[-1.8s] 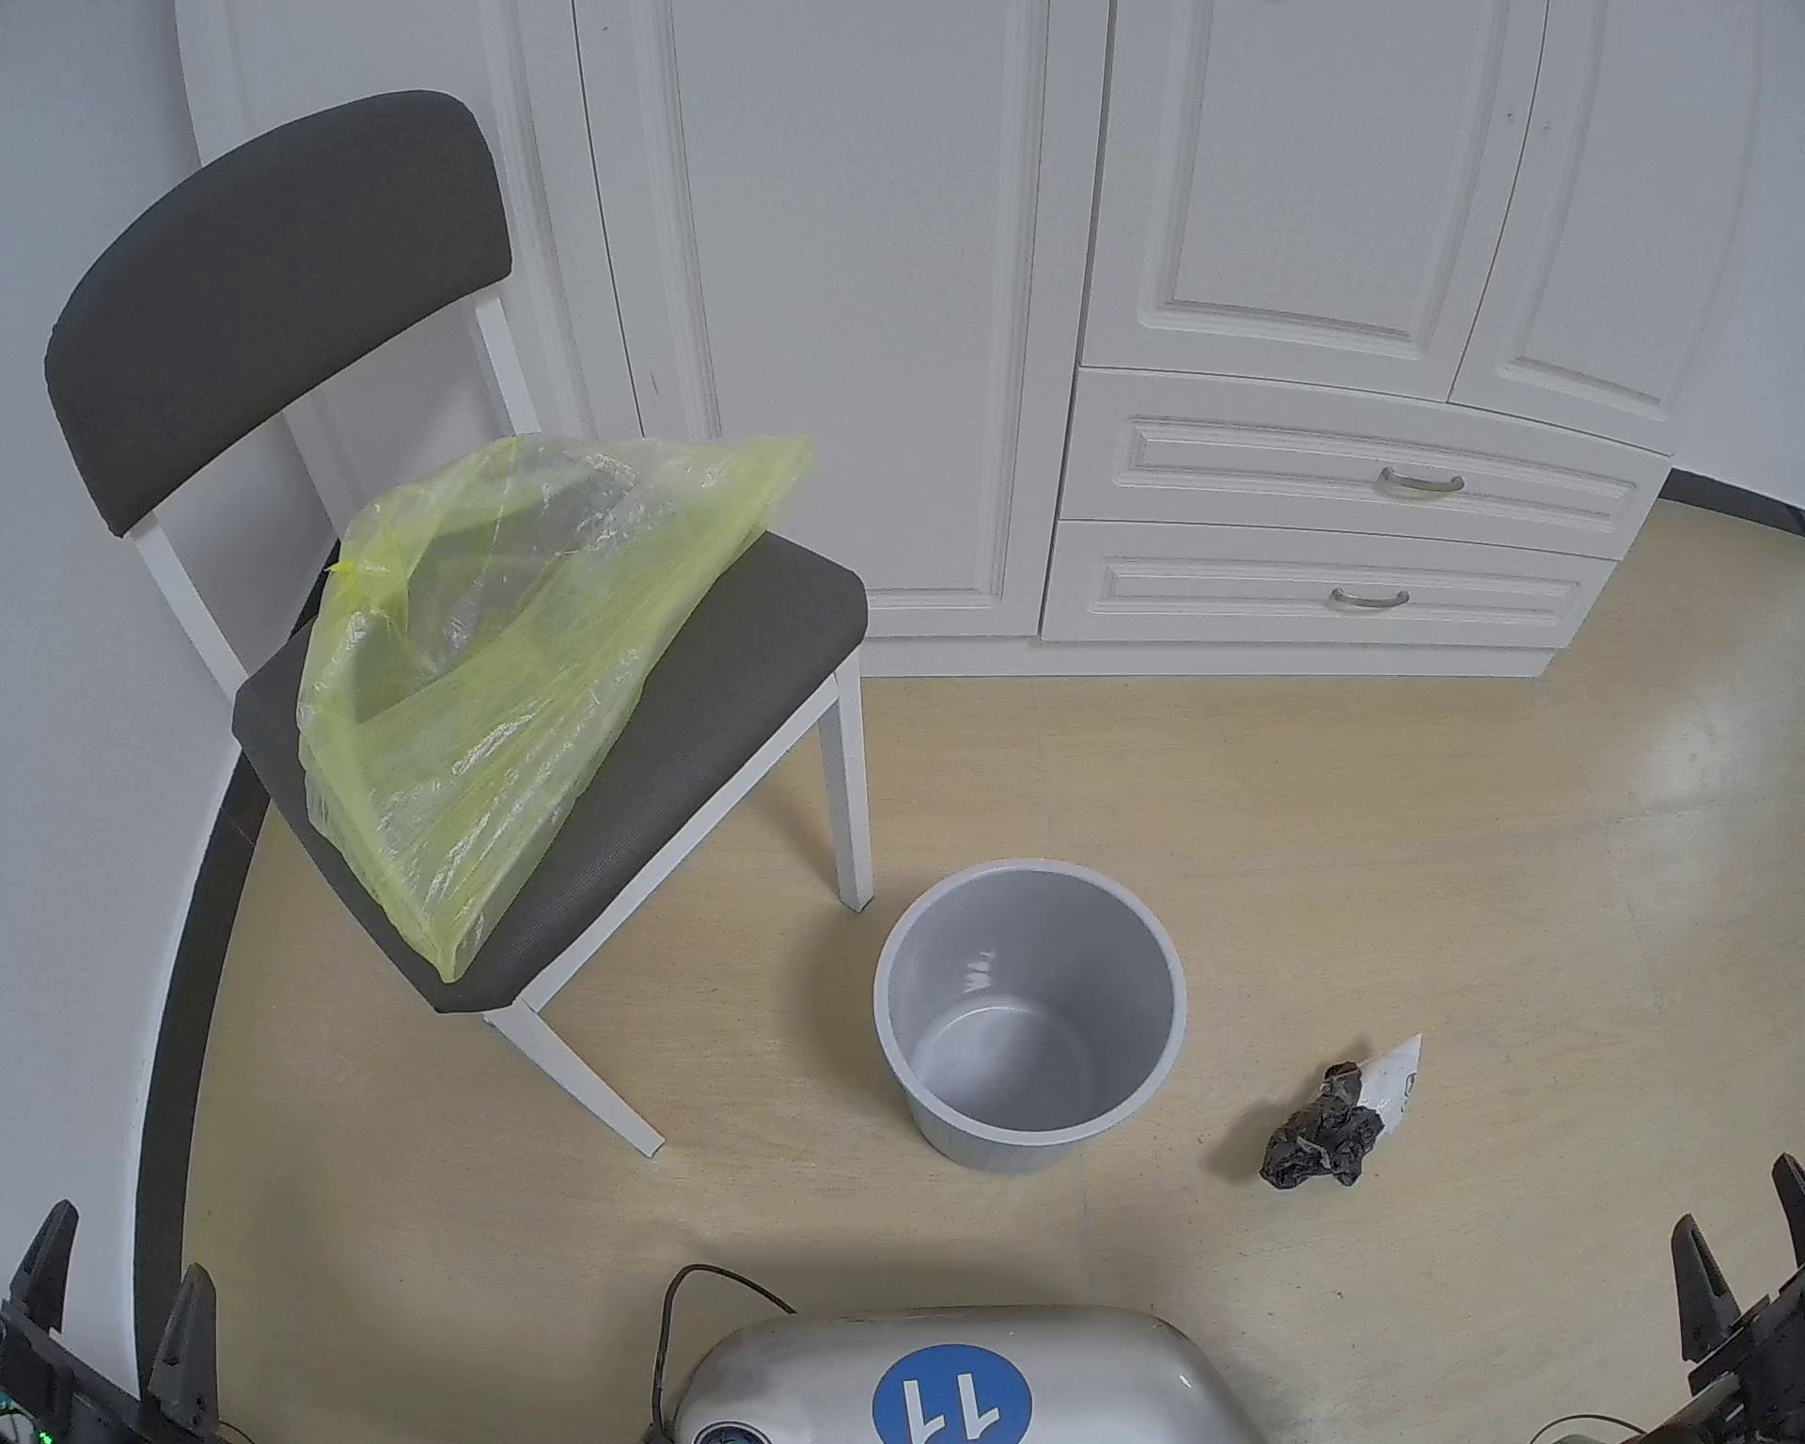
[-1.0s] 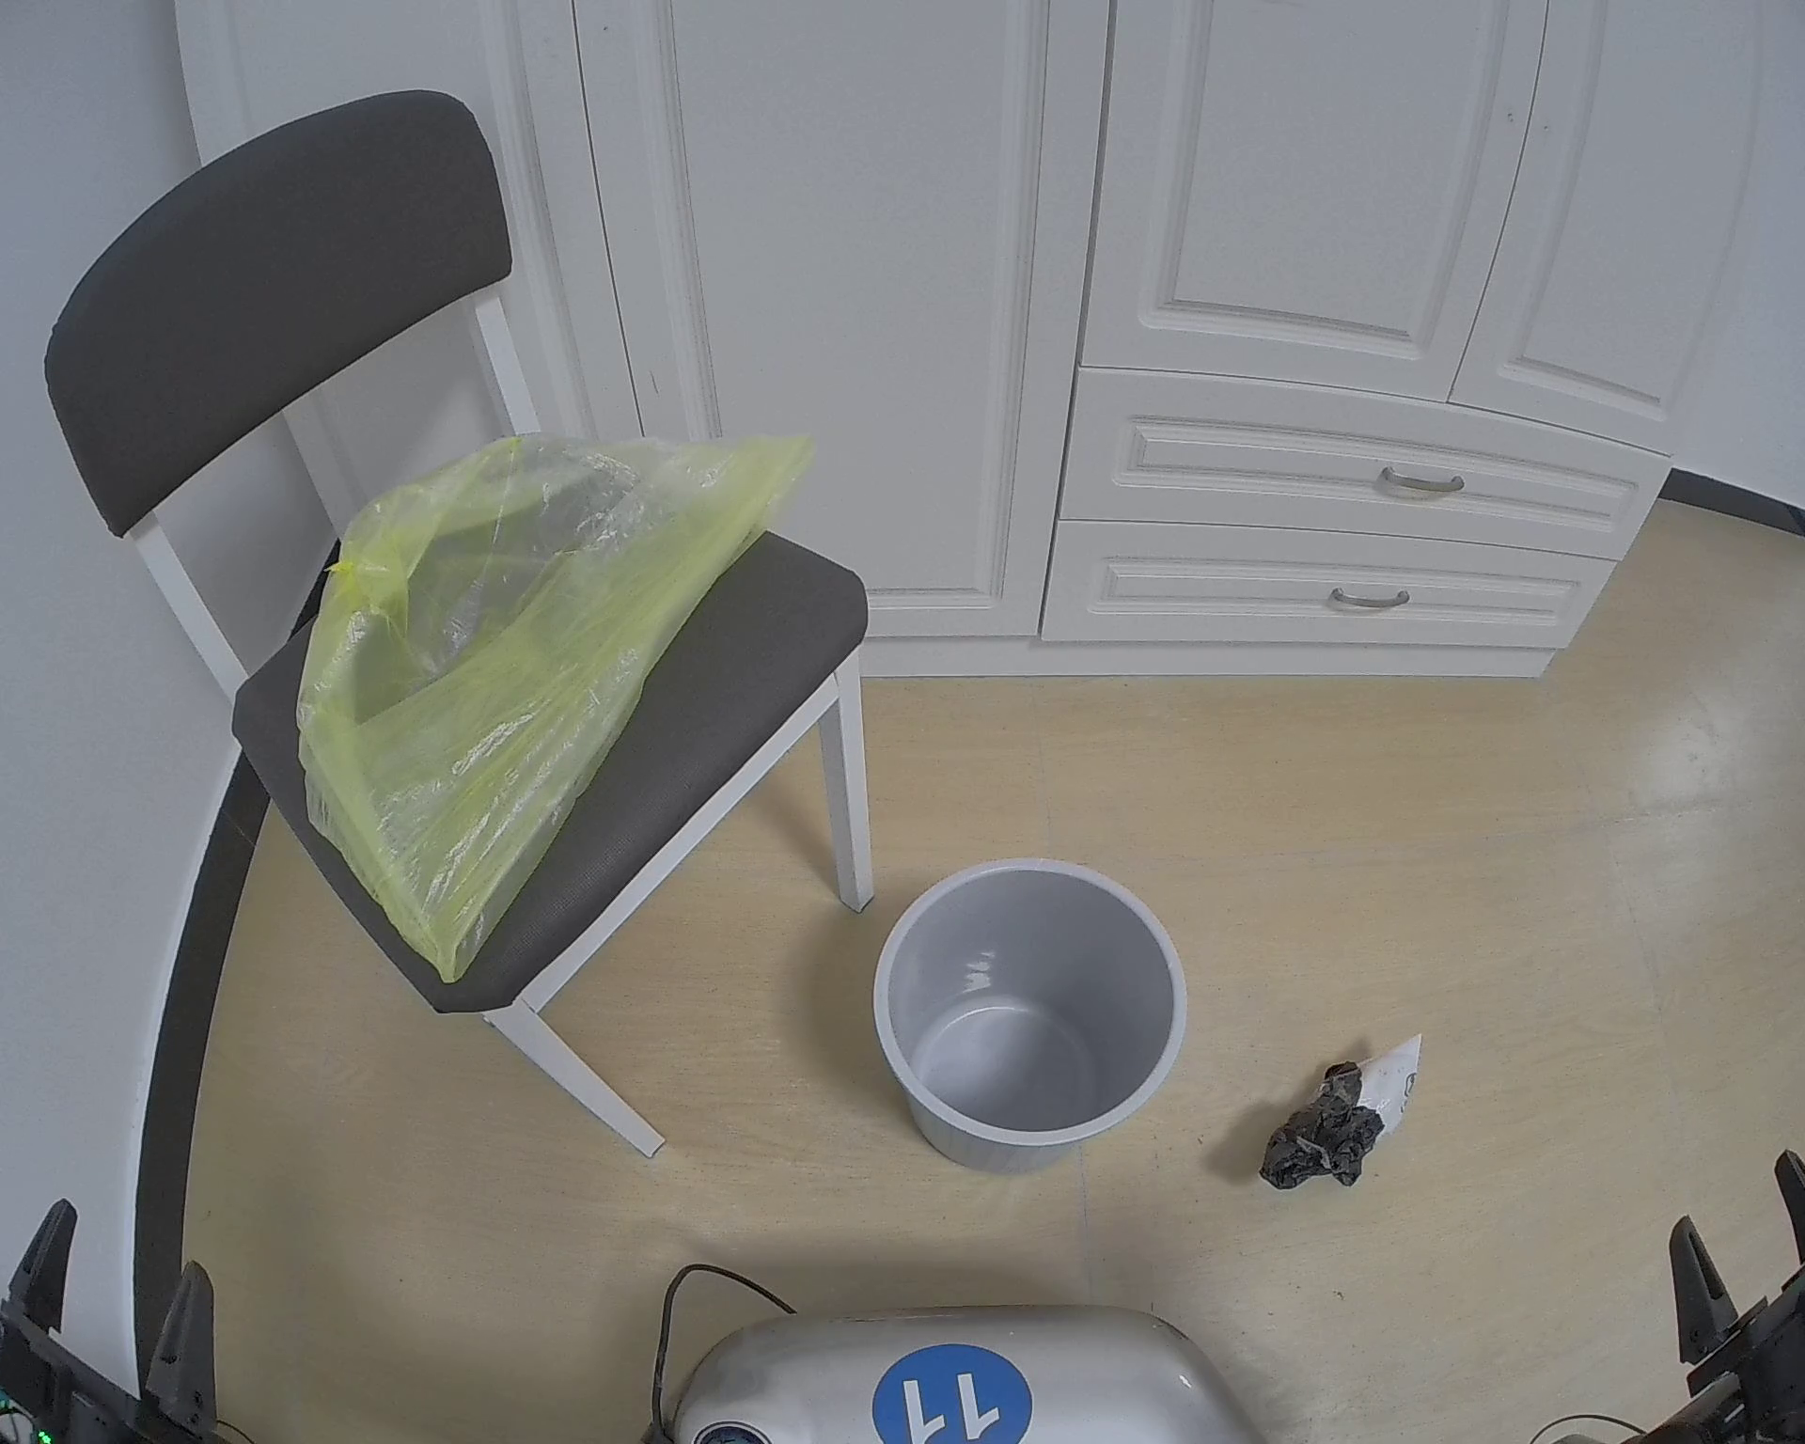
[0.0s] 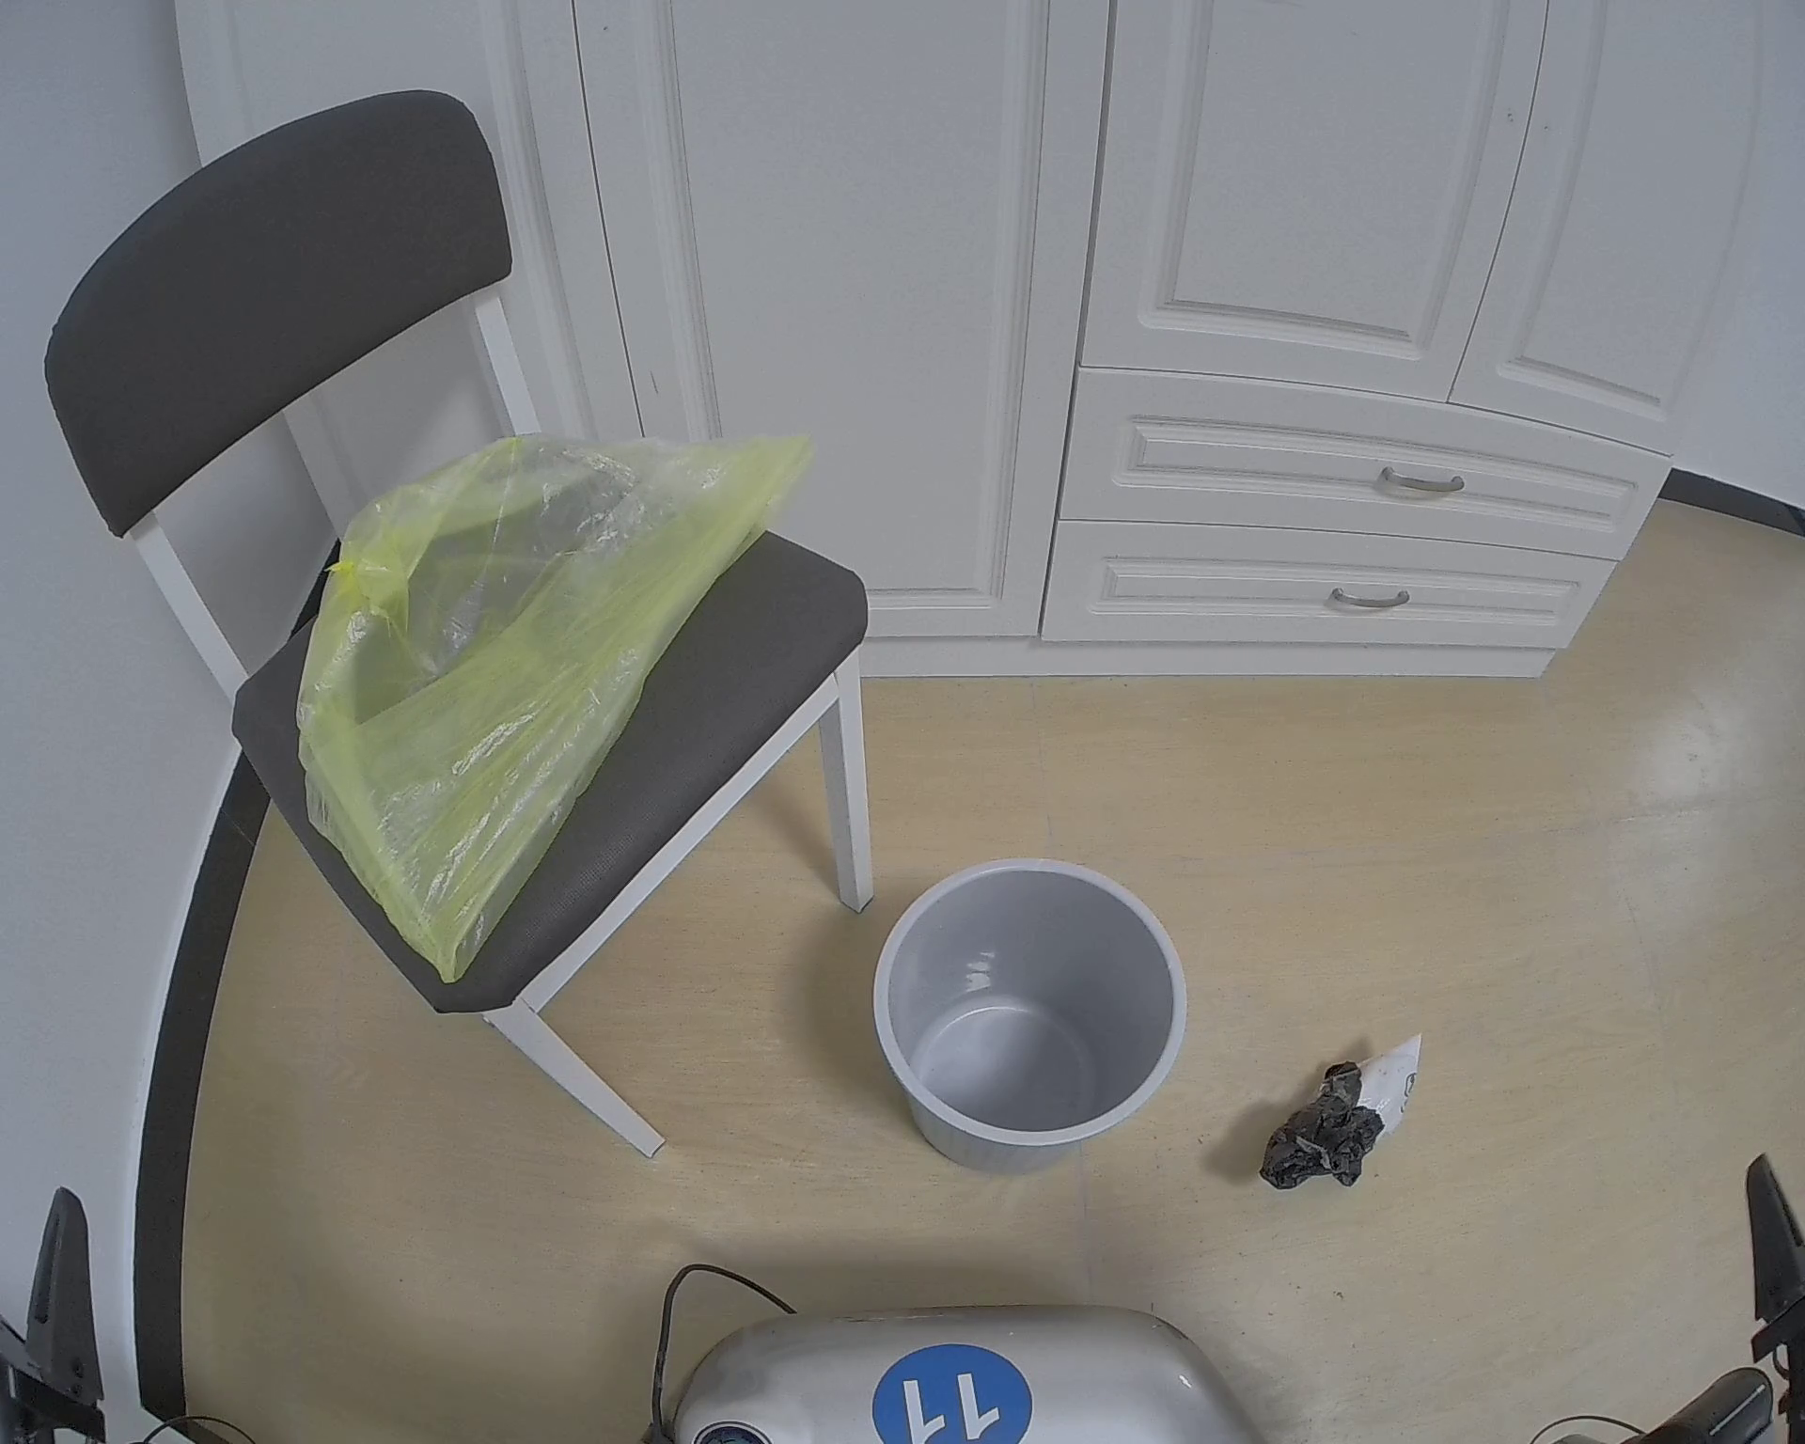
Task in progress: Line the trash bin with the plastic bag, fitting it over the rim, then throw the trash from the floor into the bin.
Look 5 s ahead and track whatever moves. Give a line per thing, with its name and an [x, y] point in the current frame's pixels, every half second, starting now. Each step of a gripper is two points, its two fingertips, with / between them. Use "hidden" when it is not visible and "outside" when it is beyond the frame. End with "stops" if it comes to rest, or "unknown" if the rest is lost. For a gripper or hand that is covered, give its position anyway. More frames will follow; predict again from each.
yellow plastic bag: [510, 652] [510, 652] [510, 652] [510, 649] [510, 640] [510, 625] [512, 607] [516, 591] [516, 583] [608, 591] [720, 597]
robot's left gripper: outside/[72, 1197] outside/[76, 1049] [142, 831]/[296, 870] [326, 832]/[491, 921] [352, 837]/[499, 935] [295, 791]/[436, 877] [298, 732]/[437, 817] [359, 765]/[400, 790] [376, 738]/[383, 741] [509, 649]/[520, 653] [700, 529]/[714, 536]
robot's right gripper: [1755, 1166]/outside [1773, 1015]/outside [1677, 788]/[1766, 817] [1607, 773]/[1707, 809] [1594, 789]/[1697, 821] [1603, 780]/[1705, 815] [1607, 776]/[1708, 810] [1610, 777]/[1710, 811] [1605, 790]/[1703, 819] [1547, 833]/[1650, 843] [1517, 869]/[1623, 868]

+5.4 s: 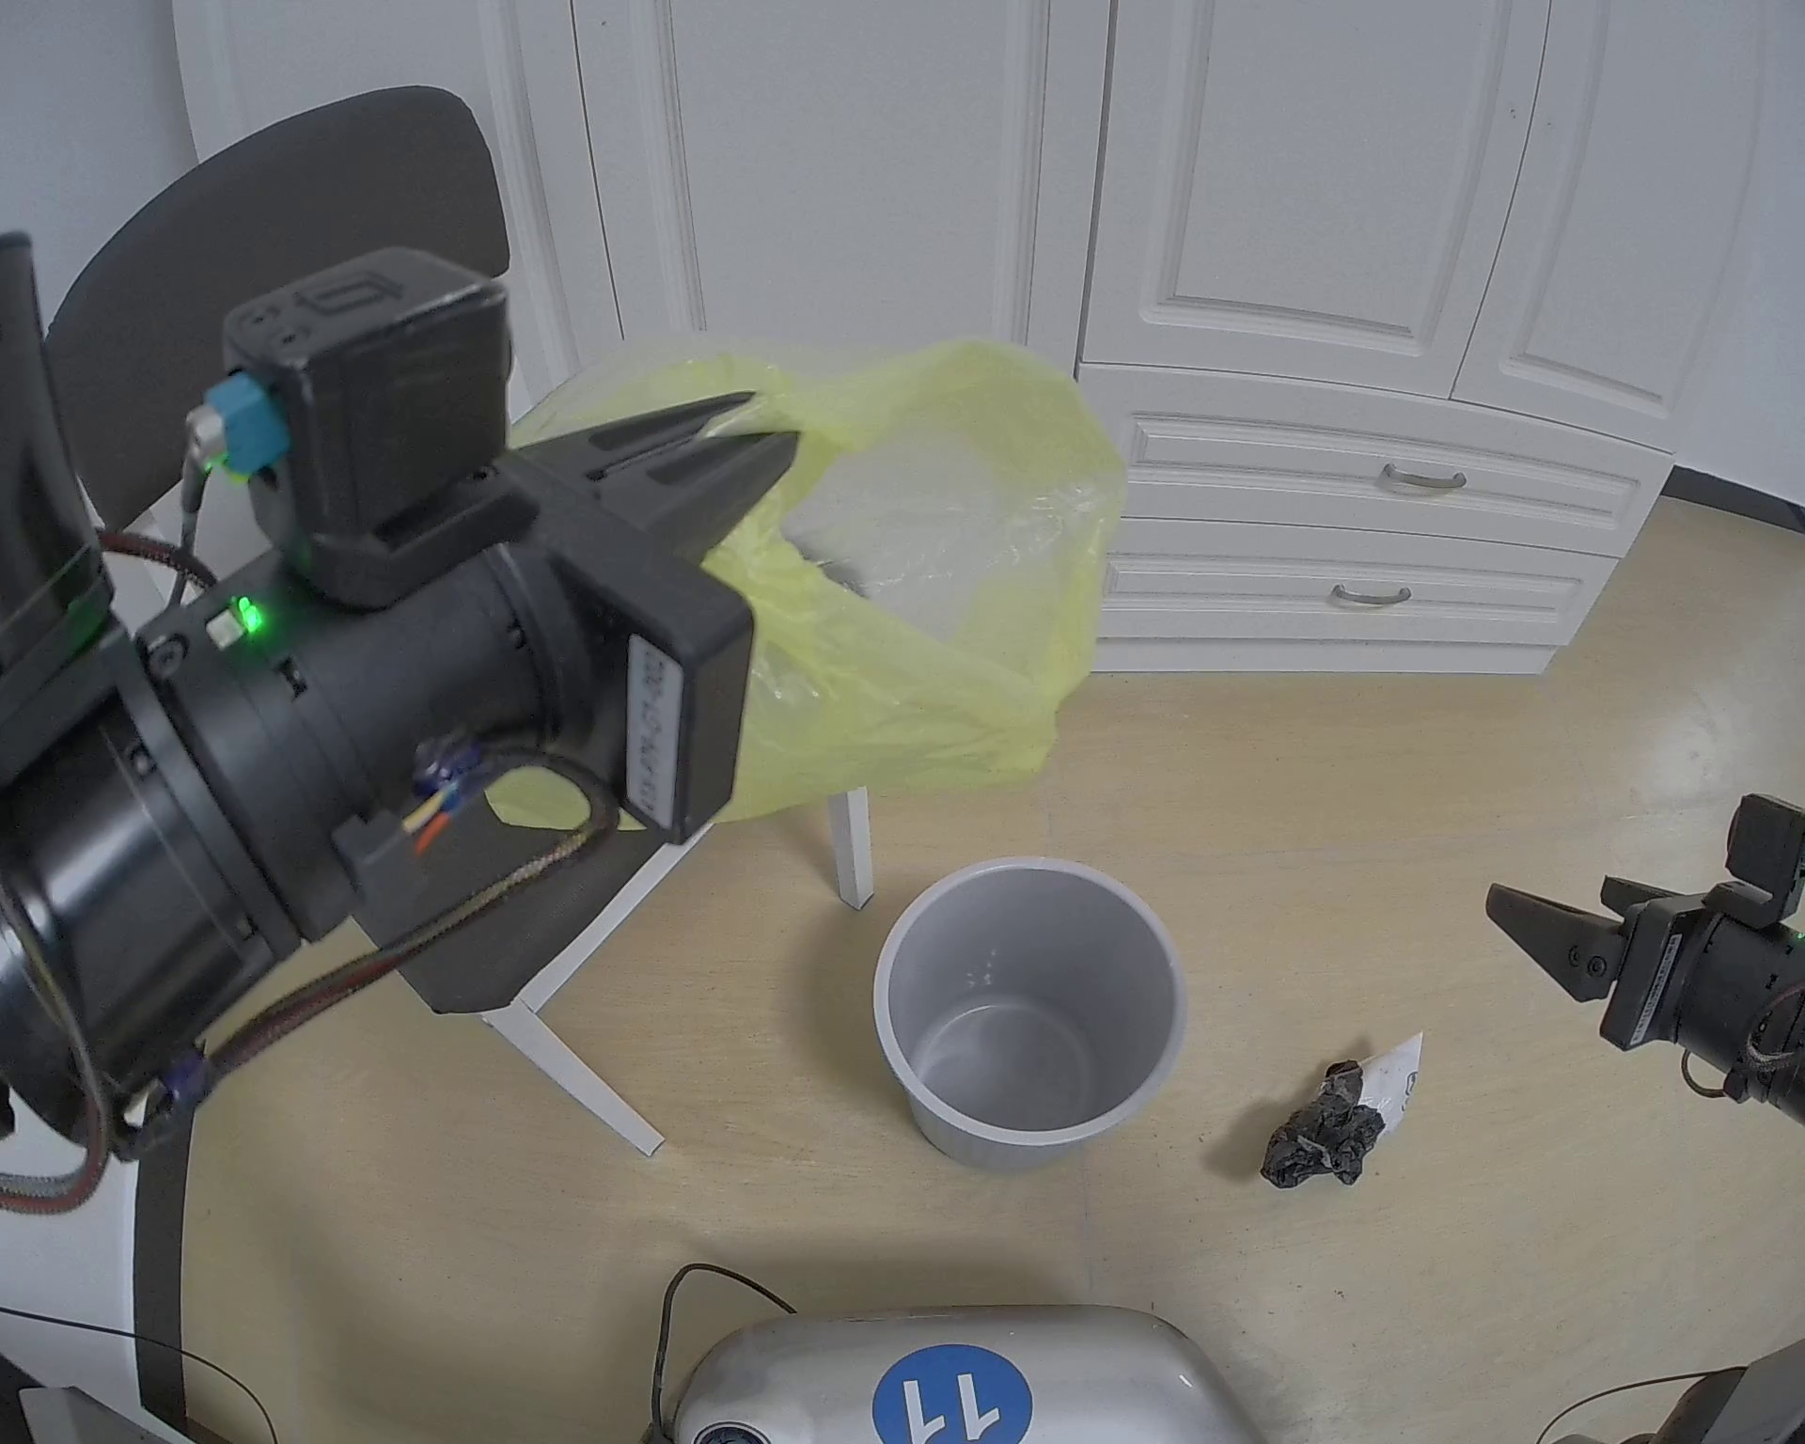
yellow plastic bag: [804, 584] [913, 592] [984, 625] [979, 655] [1007, 683] [1056, 702] [1080, 680] [1069, 765] [1053, 880] [1063, 1022] [1057, 1140]
robot's left gripper: [780, 431]/[796, 440] [892, 352]/[914, 365] [1004, 373]/[1031, 391] [1140, 256]/[1176, 276] [1183, 135]/[1222, 151] [1298, 19]/[1344, 34] [1336, 18]/[1383, 35] [1008, 442]/[1029, 454] [746, 661]/[759, 668] [633, 1077]/[642, 1082] [574, 1119]/[583, 1124]
robot's right gripper: [1498, 897]/[1606, 889] [1469, 896]/[1576, 891] [1467, 808]/[1555, 856] [1432, 801]/[1509, 865] [1356, 1009]/[1430, 1016] [1303, 961]/[1375, 988] [1351, 974]/[1355, 976] [1397, 901]/[1400, 903] [1404, 873]/[1408, 876] [1463, 908]/[1469, 907] [1487, 1017]/[1493, 1012]

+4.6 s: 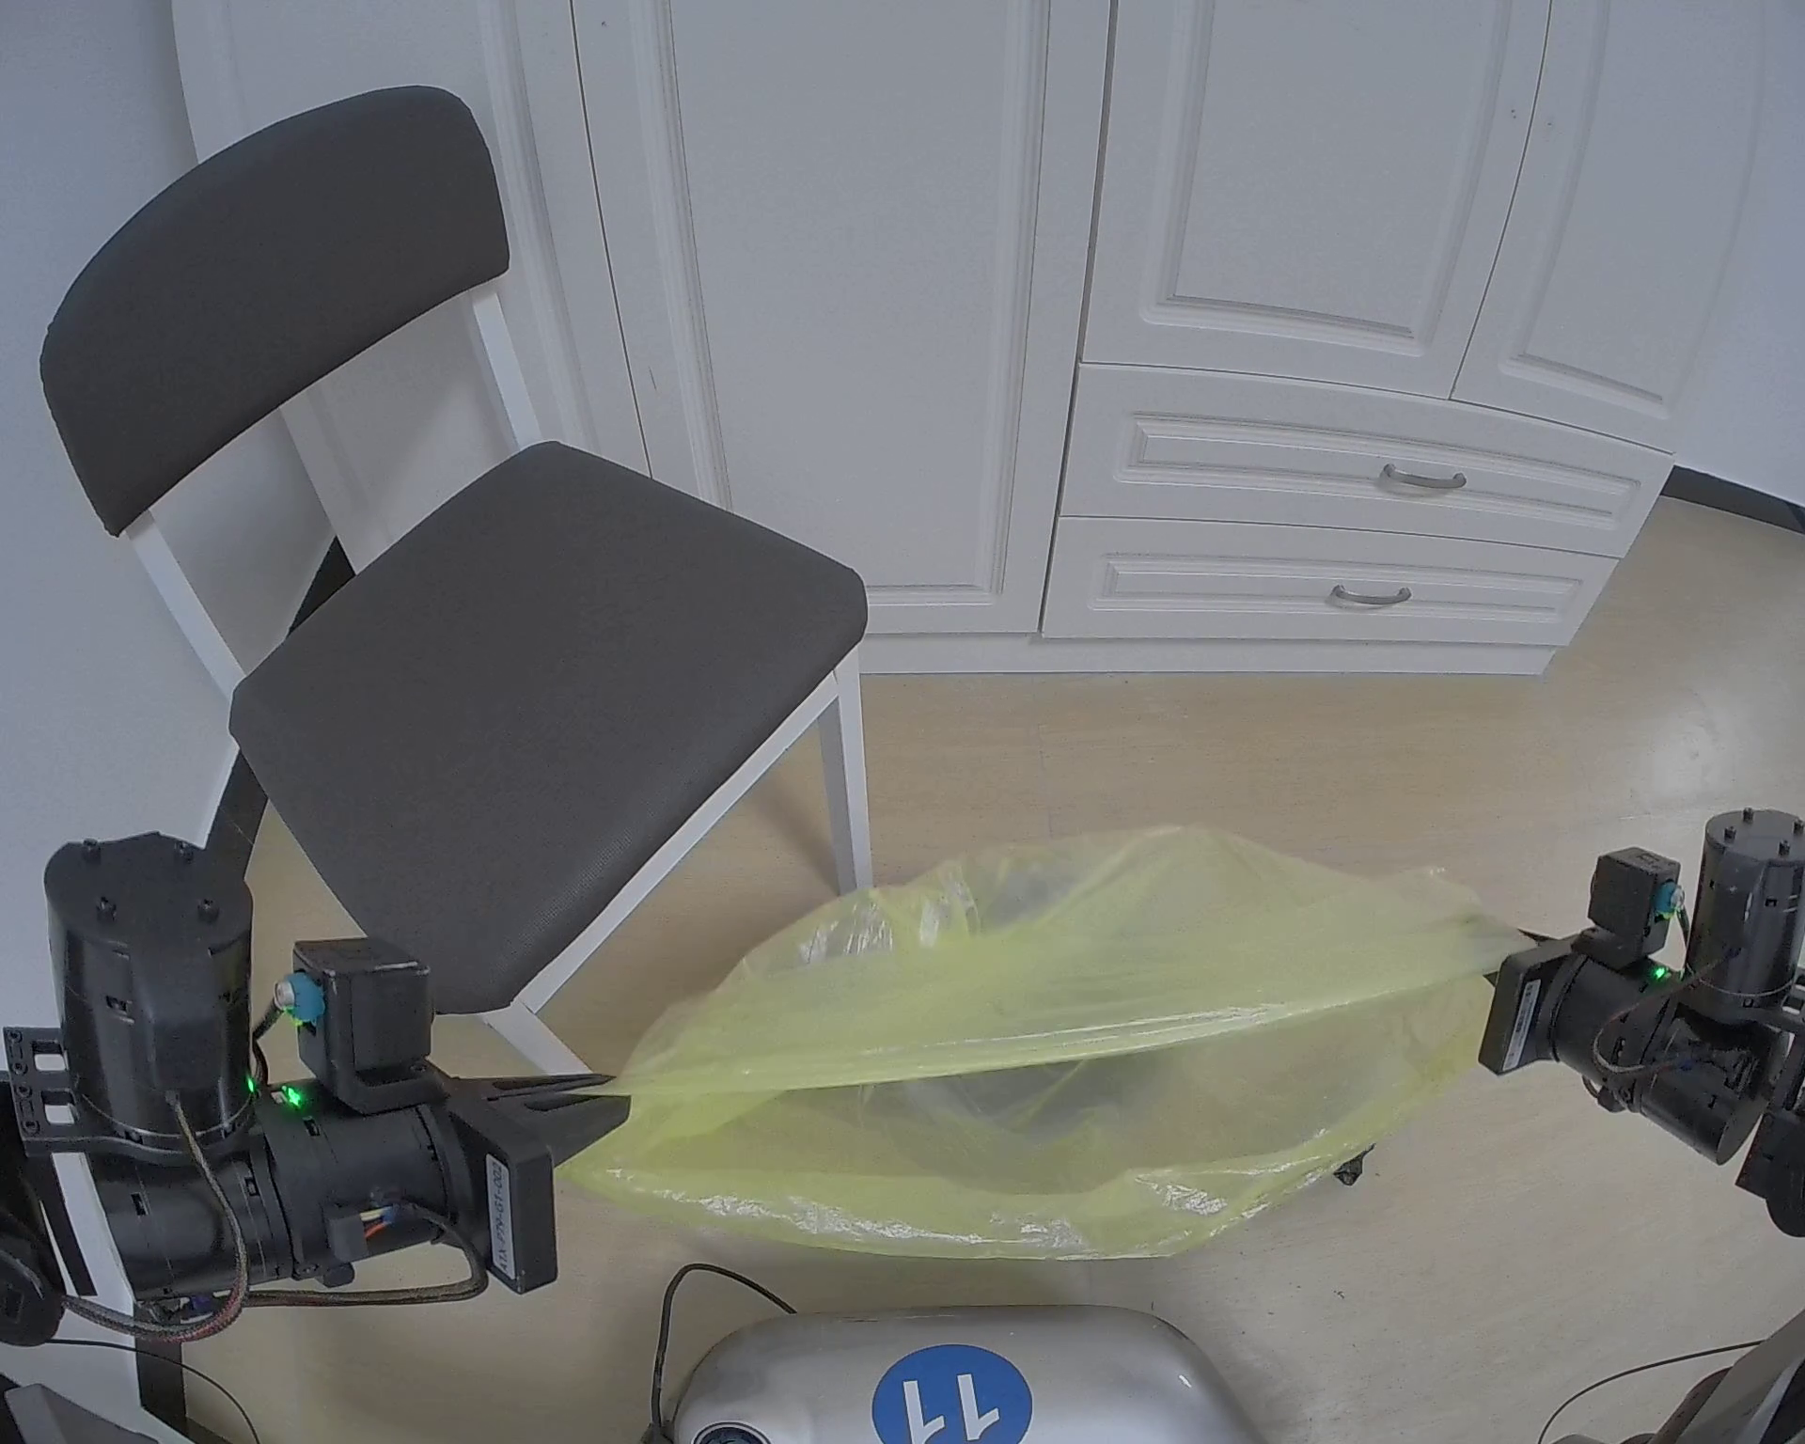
yellow plastic bag: [1066, 1052] [1055, 1162] [1063, 1080] [1094, 1064] [1125, 1048] [1156, 1032] [1124, 1032] [1092, 1032] [1060, 1032] [1041, 1033] [1021, 1034]
robot's left gripper: [616, 1101]/[625, 1106] [570, 1117]/[578, 1121] [632, 1043]/[641, 1049] [843, 1078]/[851, 1087] [1038, 864]/[1048, 867] [1060, 878]/[1069, 876] [1021, 923]/[1029, 922] [995, 960]/[1002, 959] [967, 938]/[973, 937] [913, 924]/[920, 923] [924, 928]/[931, 927]
robot's right gripper: [1468, 932]/[1474, 931] [1489, 1031]/[1496, 1027] [1494, 980]/[1499, 974] [1366, 917]/[1370, 910] [1274, 1011]/[1278, 1006] [1272, 944]/[1278, 942] [1173, 944]/[1179, 944] [1162, 1036]/[1168, 1036] [1135, 1016]/[1140, 1018] [1058, 1066]/[1064, 1069] [1057, 1021]/[1063, 1025]

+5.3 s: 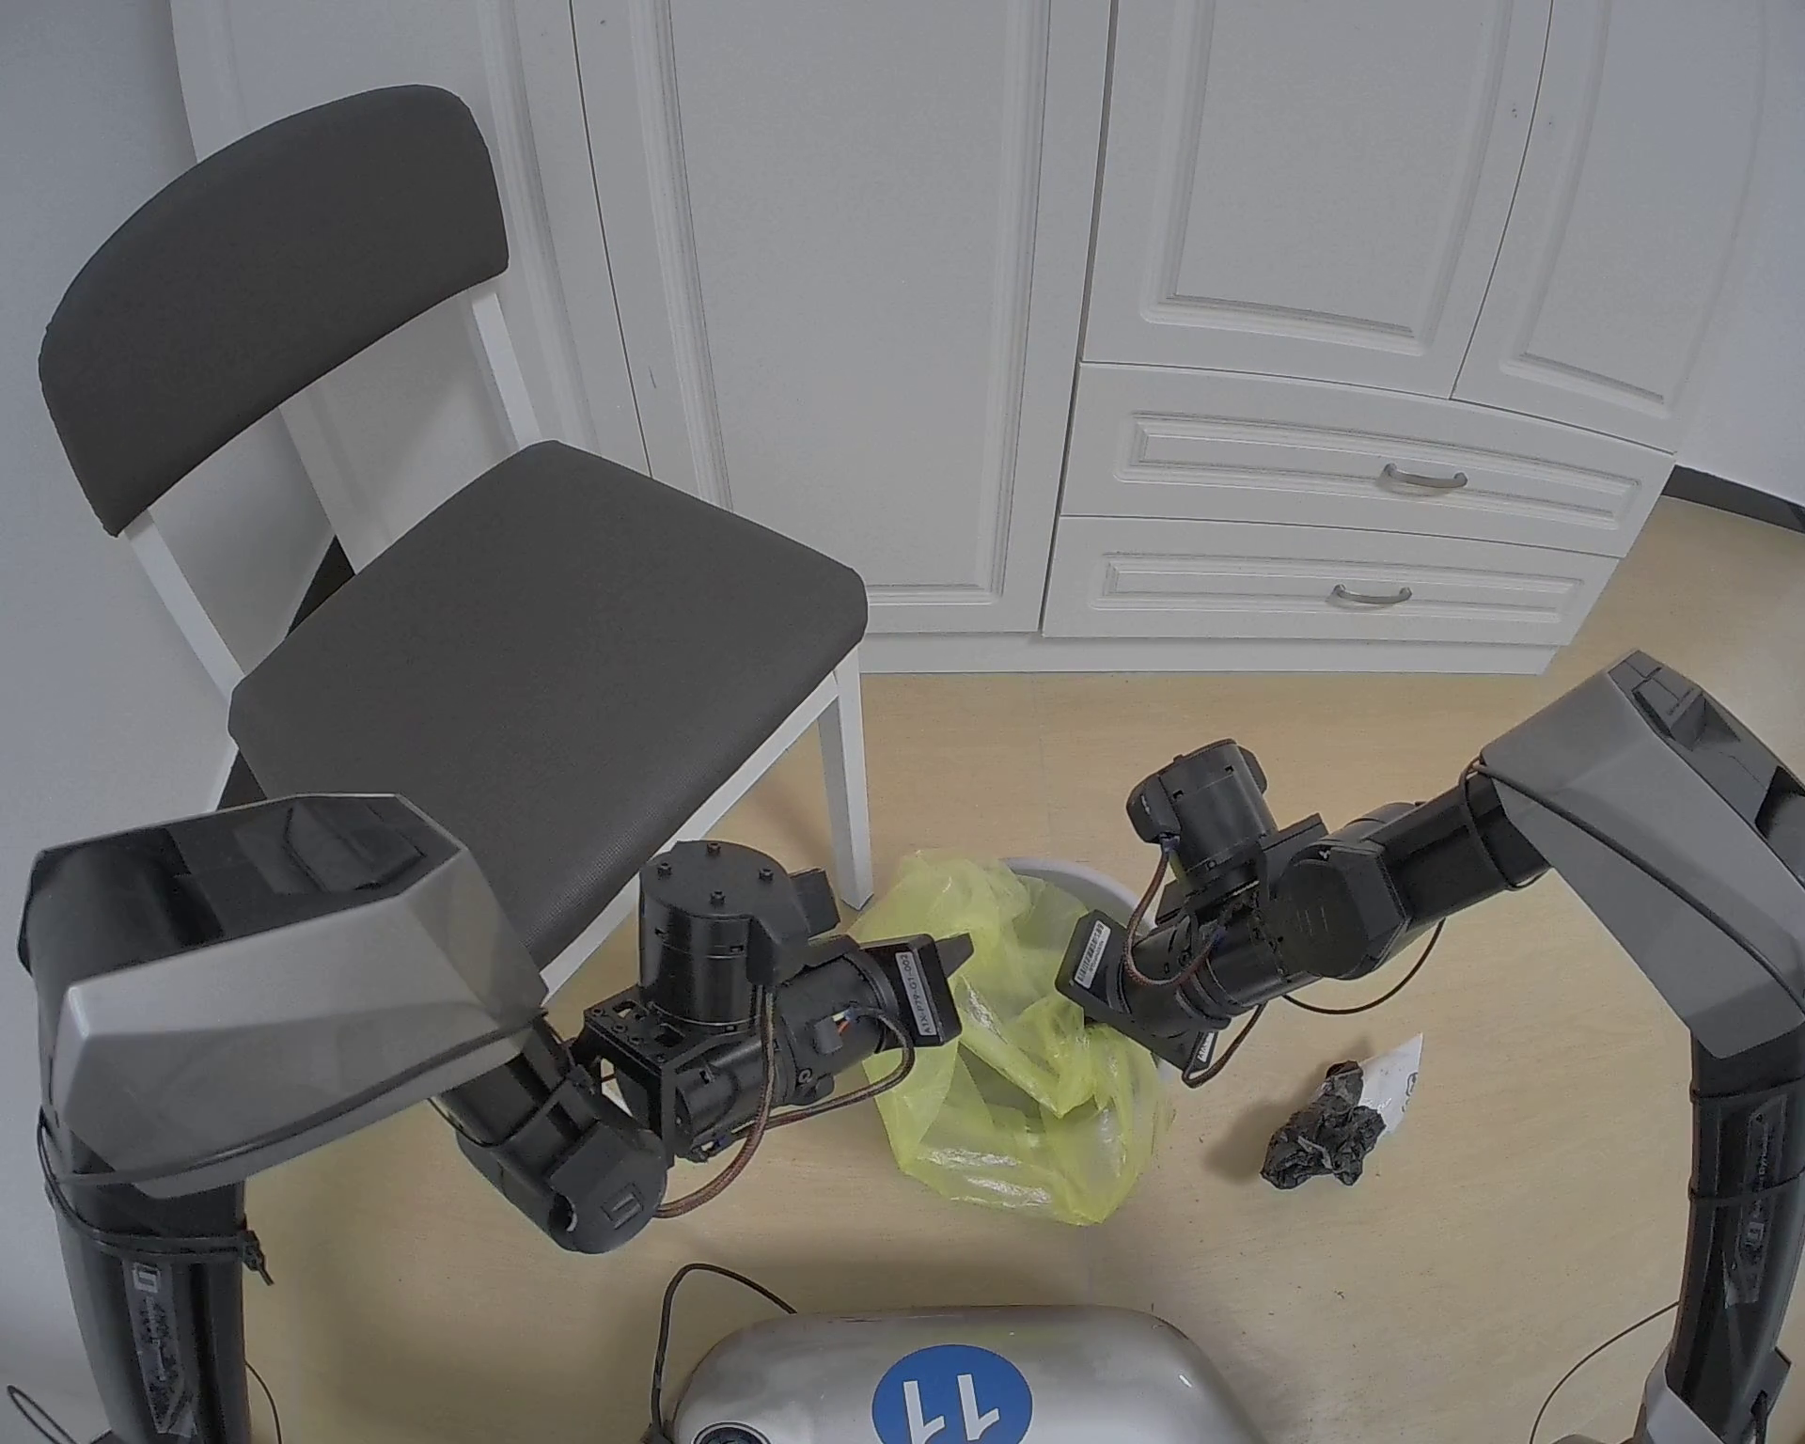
yellow plastic bag: [1010, 1035] [1009, 1037] [989, 1042] [1017, 1030] [1047, 1011] [1053, 1004] [1046, 1013] [1046, 1035] [1043, 1073] [1043, 1076] [1035, 1062]
robot's left gripper: [959, 950]/[966, 949] [958, 960]/[965, 959] [925, 971]/[932, 970] [970, 931]/[976, 930] [948, 890]/[954, 889] [915, 920]/[921, 919] [830, 931]/[837, 931] [822, 988]/[828, 989] [800, 1053]/[806, 1054] [788, 1044]/[794, 1046] [795, 1008]/[801, 1008]
robot's right gripper: [1059, 1027]/[1066, 1031] [1058, 1021]/[1064, 1024] [1022, 1042]/[1028, 1045] [1115, 1000]/[1122, 1003] [1229, 959]/[1235, 961] [1262, 946]/[1268, 947] [1311, 966]/[1317, 966] [1330, 1004]/[1336, 1002] [1340, 1078]/[1345, 1075] [1367, 1106]/[1372, 1102] [1314, 1085]/[1320, 1082]

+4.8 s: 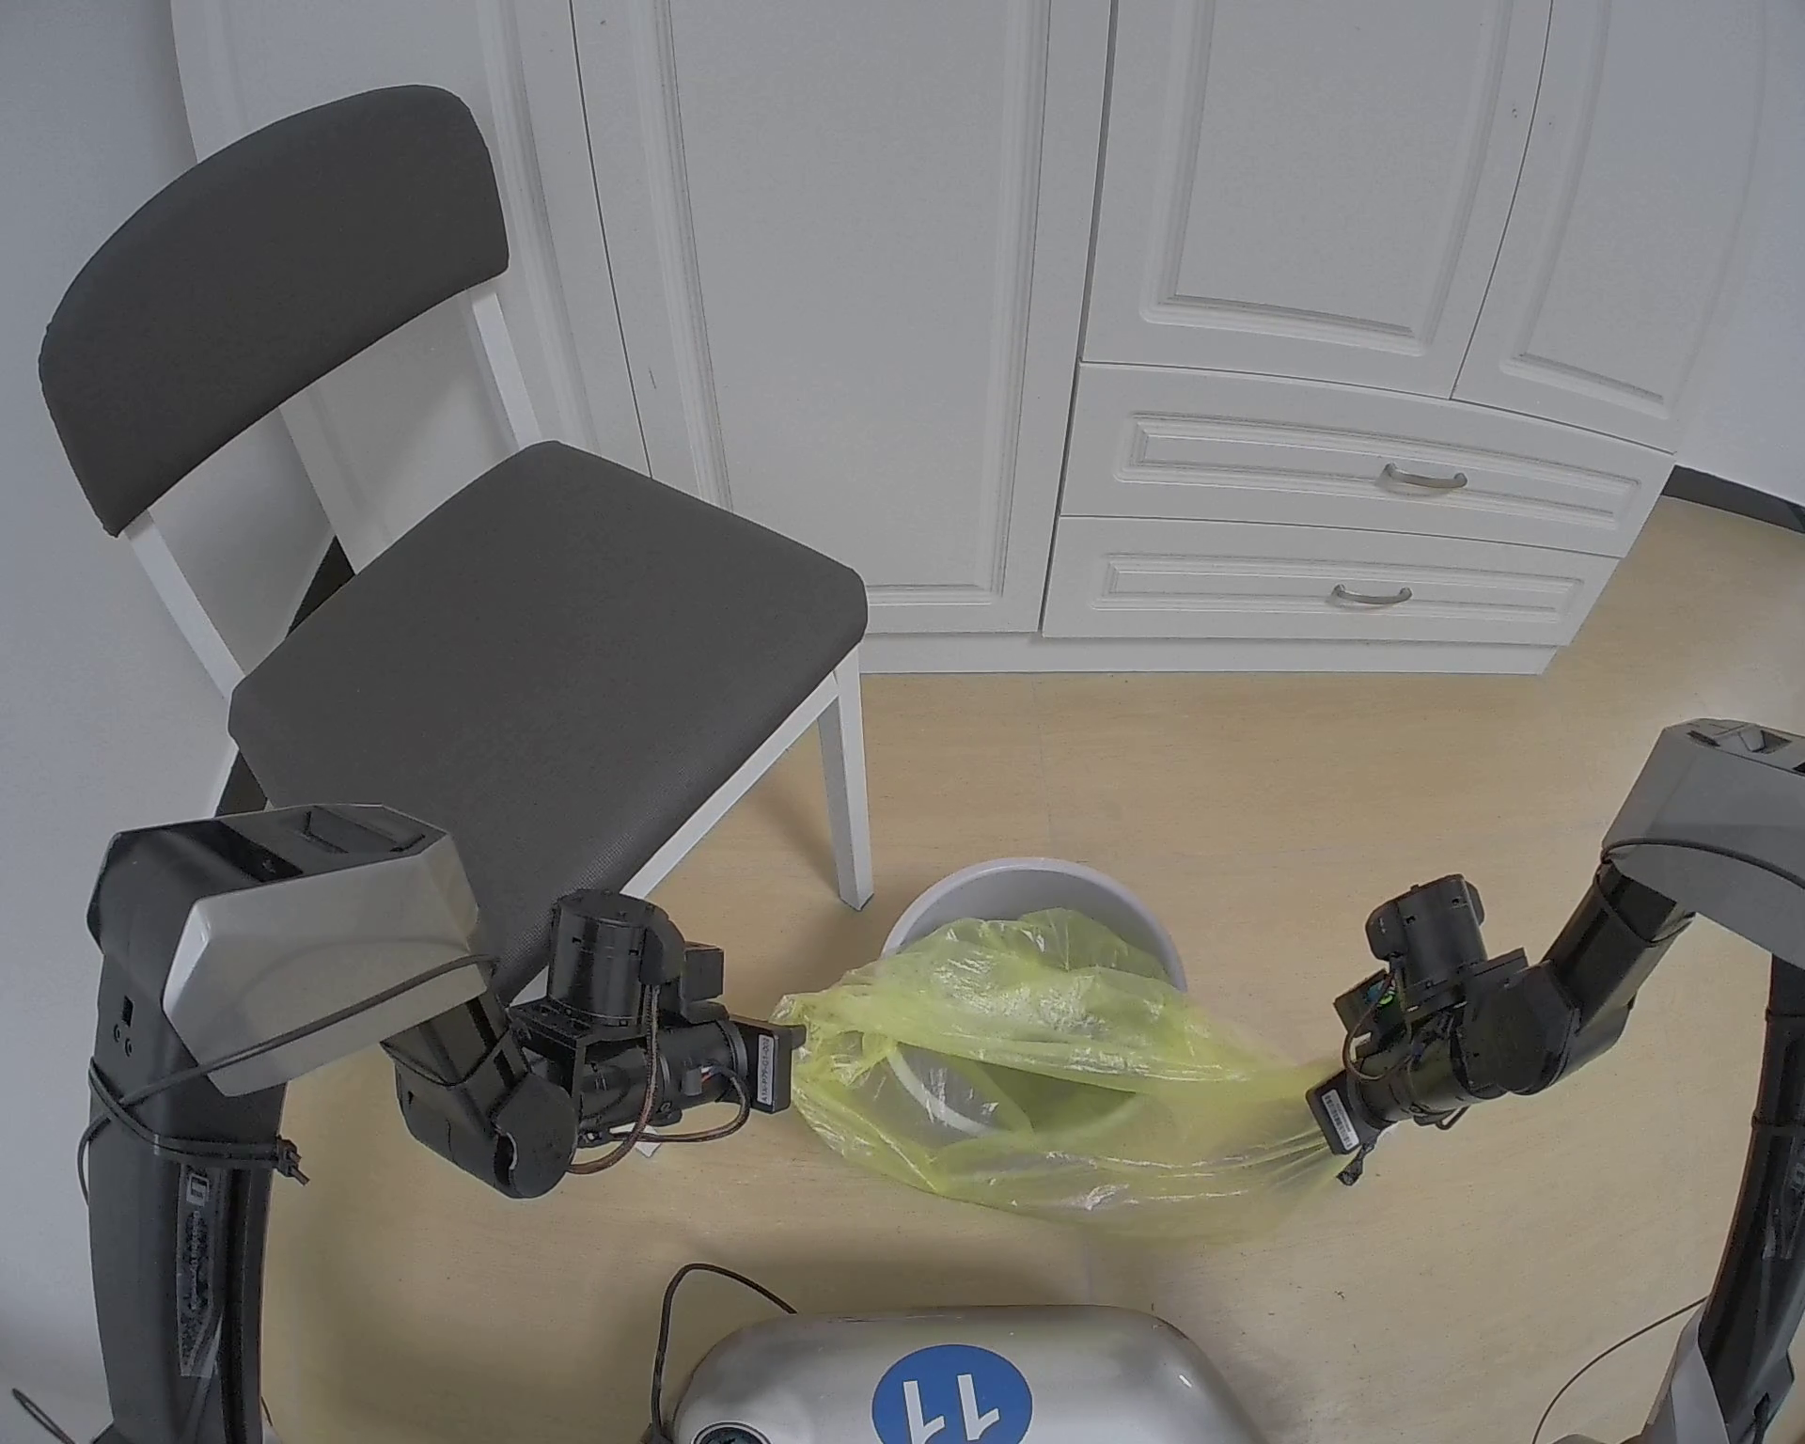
yellow plastic bag: [1043, 1077] [1025, 1045] [1018, 1041] [1021, 1046] [1032, 1049] stops
robot's left gripper: [796, 1037]/[802, 1039] [805, 926]/[812, 926] [828, 945]/[834, 945] [825, 949]/[831, 949] [825, 953]/[832, 952] [836, 968]/[843, 968] [838, 969]/[844, 969] [840, 987]/[849, 987] [781, 994]/[899, 1003] [762, 1015]/[885, 1029] [755, 1019]/[883, 1037]
robot's right gripper: [1337, 1097]/[1342, 1094] [1285, 1044]/[1291, 1041] [1261, 1050]/[1267, 1047] [1200, 1084]/[1300, 1043] [1263, 1031]/[1336, 977] [1273, 1037]/[1340, 995] [1262, 1026]/[1364, 1020] [1227, 999]/[1339, 979] [1189, 999]/[1303, 973] [1129, 1028]/[1241, 954] [1067, 1036]/[1150, 932]

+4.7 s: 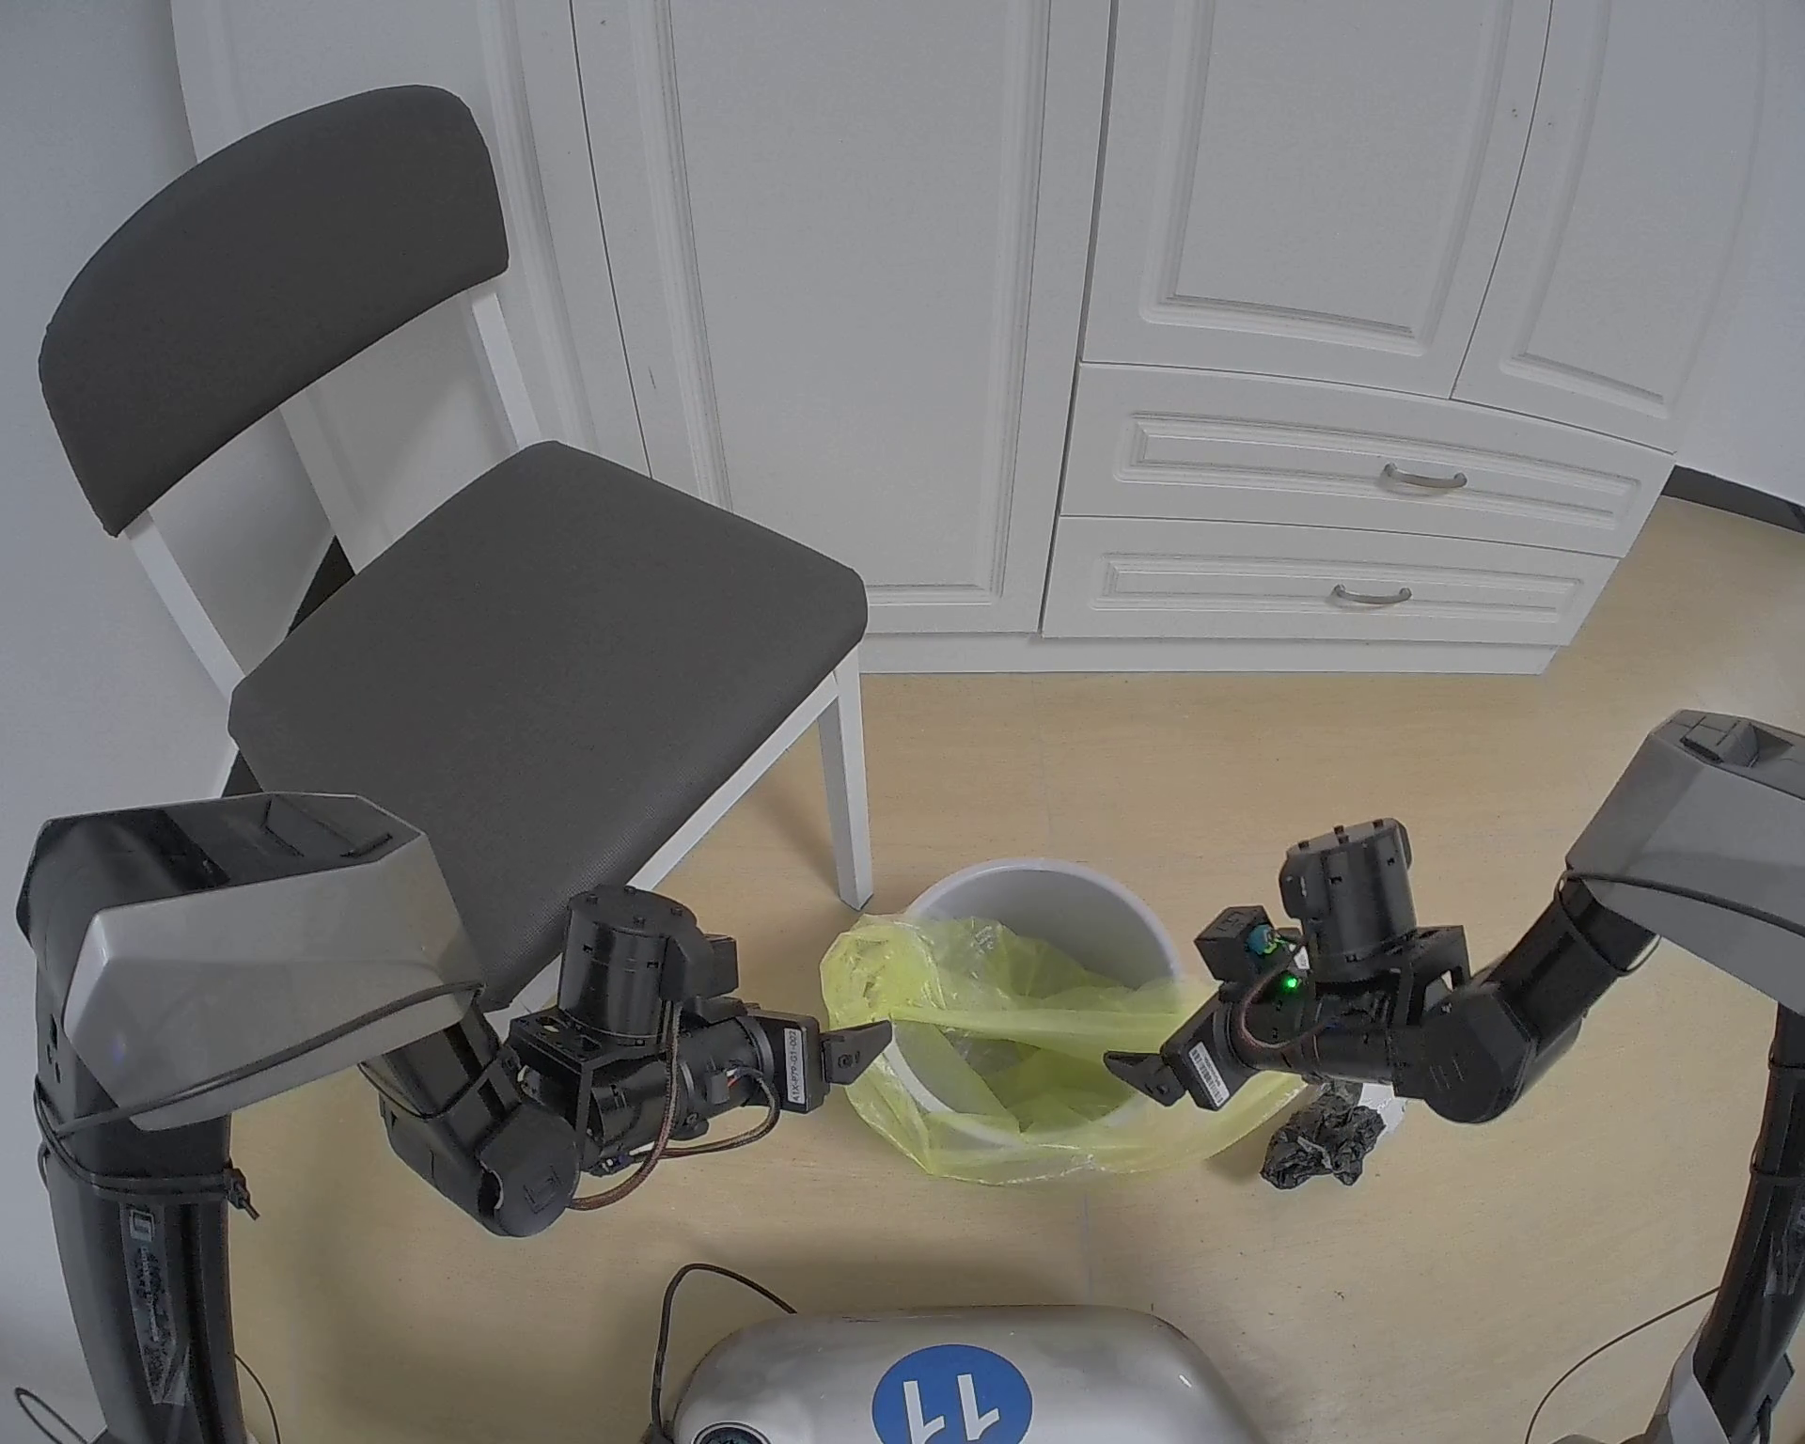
yellow plastic bag: [1041, 1055] [1041, 1055] [1041, 1055] [1041, 1055] [1049, 1052] [1043, 1046] [1043, 1026] [1046, 1003] [1056, 981] stops
robot's left gripper: [759, 1020]/[884, 1036] [752, 1010]/[880, 1028] [750, 1013]/[878, 1031] [751, 1016]/[879, 1034] [752, 1013]/[880, 1032] [750, 1011]/[879, 1030] [750, 1001]/[878, 1018] [749, 978]/[877, 994] [753, 986]/[880, 1003] [781, 999]/[911, 1018] [819, 1003]/[953, 1021]
robot's right gripper: [1114, 1053]/[1212, 959] [1047, 1060]/[1126, 956] [1051, 1099]/[1120, 1011] [1084, 1056]/[1088, 1051] [1099, 1010]/[1104, 1006] [1101, 986]/[1107, 985] [1083, 897]/[1088, 900] [1105, 819]/[1109, 823] [1115, 796]/[1119, 800] [1068, 773]/[1147, 833] [1074, 844]/[1182, 840]

